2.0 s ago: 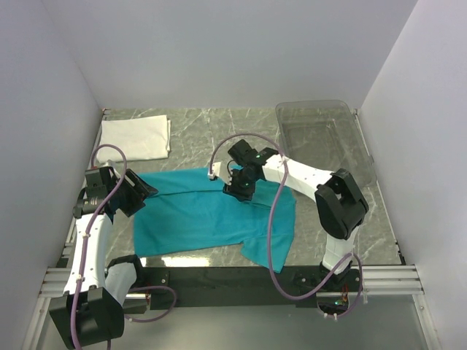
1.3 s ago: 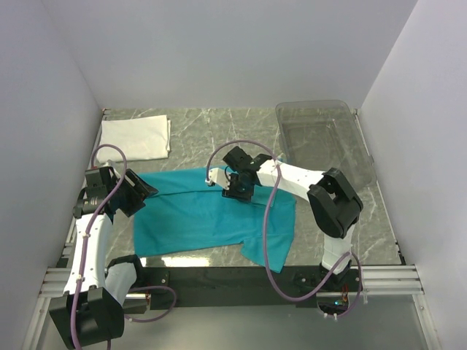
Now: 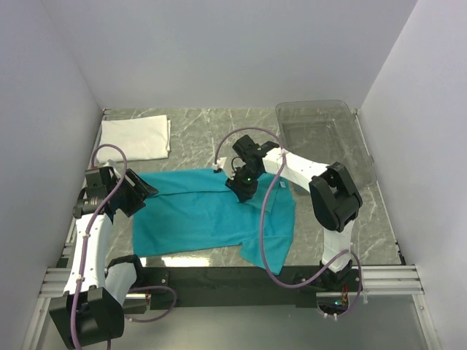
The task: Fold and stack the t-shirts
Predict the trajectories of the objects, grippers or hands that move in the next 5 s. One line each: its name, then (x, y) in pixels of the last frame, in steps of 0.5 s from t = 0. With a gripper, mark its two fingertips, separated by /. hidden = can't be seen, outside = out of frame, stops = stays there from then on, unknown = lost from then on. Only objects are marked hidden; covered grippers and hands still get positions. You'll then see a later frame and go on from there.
robot's left gripper: (145, 204)/(157, 191) (144, 203)/(156, 189) (139, 207)/(149, 190) (146, 216)/(156, 199) (135, 207)/(145, 190) (130, 220)/(138, 202) (115, 231)/(120, 212) (112, 233)/(117, 213) (132, 229)/(140, 211) (138, 234)/(145, 217) (135, 238)/(143, 222)
robot's right gripper: (241, 202)/(242, 198) (248, 226)/(244, 214) (259, 257)/(252, 245) (276, 266)/(269, 256) (224, 246)/(221, 234) (177, 259)/(176, 246) (165, 258)/(165, 245) (165, 248)/(165, 248) (163, 232)/(163, 232) (163, 229)/(163, 229) (163, 225)/(163, 225)

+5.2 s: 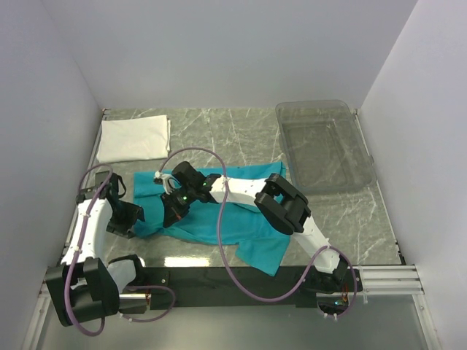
teal t-shirt: (218, 209) (218, 209) (218, 209) (218, 209) (218, 209) (218, 209) (218, 209) (218, 209) (218, 208) (215, 205) (213, 201)
robot's left gripper: (136, 235)/(143, 221) (142, 226)/(142, 226) (138, 233)/(144, 221) (142, 231)/(142, 231) (138, 224)/(138, 224) (138, 223)/(138, 223) (139, 223)/(139, 223) (139, 223)/(139, 223) (139, 223)/(139, 223) (140, 223)/(140, 223) (139, 216)/(139, 216)
robot's right gripper: (164, 226)/(164, 226) (164, 226)/(164, 226) (164, 226)/(164, 226) (164, 226)/(164, 226) (192, 231)/(190, 215) (280, 263)/(275, 247) (274, 272)/(270, 257) (274, 279)/(269, 266) (271, 269)/(271, 269) (271, 235)/(271, 235) (266, 204)/(266, 204)

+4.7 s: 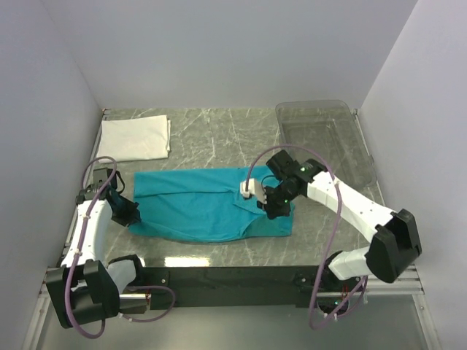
teal t-shirt: (214, 203) (212, 199) (211, 197) (210, 196) (209, 195) stops
robot's left gripper: (139, 219)/(139, 219) (138, 210)/(138, 210) (138, 202)/(138, 202) (136, 201)/(136, 201) (135, 200)/(135, 200) (135, 200)/(135, 200) (134, 198)/(134, 198) (133, 197)/(133, 197) (132, 196)/(132, 196) (120, 192)/(134, 177) (117, 188)/(134, 172)
robot's right gripper: (269, 218)/(269, 218) (265, 198)/(265, 198) (259, 189)/(259, 189) (258, 182)/(258, 182) (253, 177)/(253, 177) (254, 174)/(254, 174) (253, 173)/(253, 173) (250, 169)/(250, 169) (253, 168)/(253, 168) (248, 166)/(256, 159) (233, 180)/(234, 178)

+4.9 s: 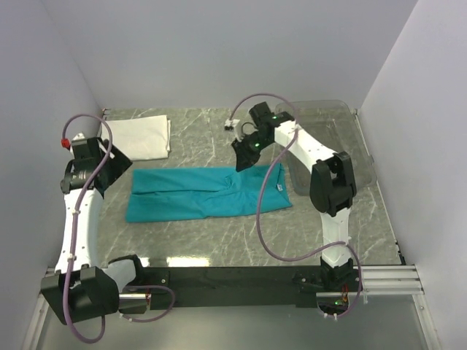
robot's left gripper: (112, 179)/(129, 163) (121, 191)/(138, 175) (123, 182)/(139, 167) (131, 169)/(140, 163) (172, 169)/(172, 169) (169, 174)/(169, 174) (164, 181)/(164, 181) (167, 194)/(167, 194) (167, 156)/(178, 149) (217, 152)/(220, 152) (221, 152)/(221, 152)
robot's right gripper: (237, 171)/(237, 170) (237, 180)/(239, 179) (240, 166)/(244, 161) (249, 178)/(252, 174) (259, 197)/(259, 197) (256, 204)/(256, 204) (257, 188)/(257, 188) (251, 156)/(251, 156) (249, 147)/(254, 142) (259, 166)/(260, 164) (262, 166)/(264, 164)

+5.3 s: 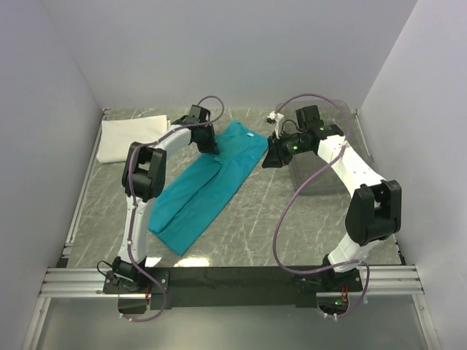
teal t-shirt: (204, 188) (193, 186) (190, 183) (190, 183) (202, 180) (211, 178) (213, 178) stops
robot's left gripper: (218, 153)/(218, 153) (195, 150)/(195, 150) (183, 138)/(192, 132) (119, 136)/(136, 126) (123, 163)/(140, 152) (141, 178)/(157, 169) (169, 193)/(182, 188) (176, 227)/(187, 220) (180, 245)/(188, 238) (187, 241)/(194, 235) (192, 237)/(192, 237)
robot's right gripper: (263, 165)/(264, 164) (262, 168)/(263, 166) (221, 212)/(221, 209) (197, 218)/(197, 218) (208, 215)/(208, 215) (248, 210)/(248, 210) (257, 204)/(258, 203) (251, 236)/(245, 222) (247, 240)/(242, 227) (247, 242)/(242, 231) (247, 242)/(244, 236)

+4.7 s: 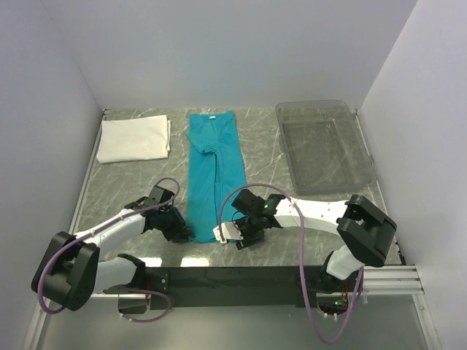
teal t-shirt: (216, 179) (216, 174) (217, 166) (215, 157) (213, 153) (212, 149) (212, 149) (212, 149) (212, 149) (212, 149) (220, 171)
robot's left gripper: (190, 239)/(194, 236) (192, 237)/(192, 237) (199, 206)/(199, 206) (195, 156)/(195, 156) (195, 156)/(195, 156) (193, 154)/(193, 154) (187, 144)/(193, 137) (175, 185)/(184, 179) (176, 187)/(185, 182) (183, 181)/(184, 181) (193, 208)/(193, 208)
robot's right gripper: (248, 243)/(243, 233) (244, 238)/(244, 238) (241, 194)/(241, 194) (237, 164)/(237, 164) (236, 155)/(236, 155) (235, 151)/(235, 151) (233, 148)/(240, 142) (235, 198)/(236, 187) (236, 193)/(238, 181) (235, 187)/(236, 182) (246, 206)/(246, 206)

